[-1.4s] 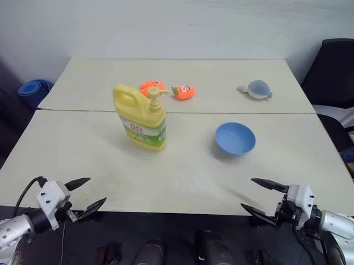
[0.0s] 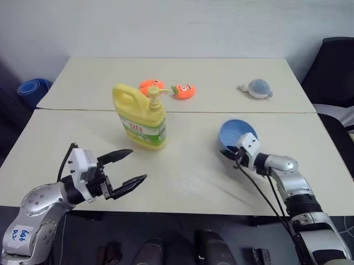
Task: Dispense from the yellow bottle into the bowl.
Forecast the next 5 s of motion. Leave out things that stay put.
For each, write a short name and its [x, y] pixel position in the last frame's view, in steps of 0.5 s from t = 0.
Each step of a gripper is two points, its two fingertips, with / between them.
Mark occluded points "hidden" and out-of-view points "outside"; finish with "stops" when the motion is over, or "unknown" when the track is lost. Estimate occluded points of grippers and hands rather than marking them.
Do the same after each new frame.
blue bowl: [238, 136] [218, 121] [196, 106] [175, 91] [173, 93] [171, 92] [170, 94] [170, 95] [183, 89] [246, 136] [254, 140]
left gripper: [133, 151]/[147, 175] [140, 127]/[150, 145] [149, 100]/[154, 111] [157, 73]/[158, 76] [157, 75]/[158, 77] [155, 77]/[156, 79] [153, 79]/[154, 80] [152, 81]/[153, 82] [143, 75]/[144, 77] [126, 144]/[127, 146] [114, 162]/[124, 178]
right gripper: [226, 146]/[220, 151] [214, 131]/[207, 136] [197, 117]/[191, 125] [180, 103]/[175, 114] [177, 103]/[171, 114] [174, 101]/[169, 113] [173, 103]/[168, 114] [173, 104]/[168, 115] [187, 100]/[181, 110] [246, 143]/[239, 150] [244, 143]/[241, 160]

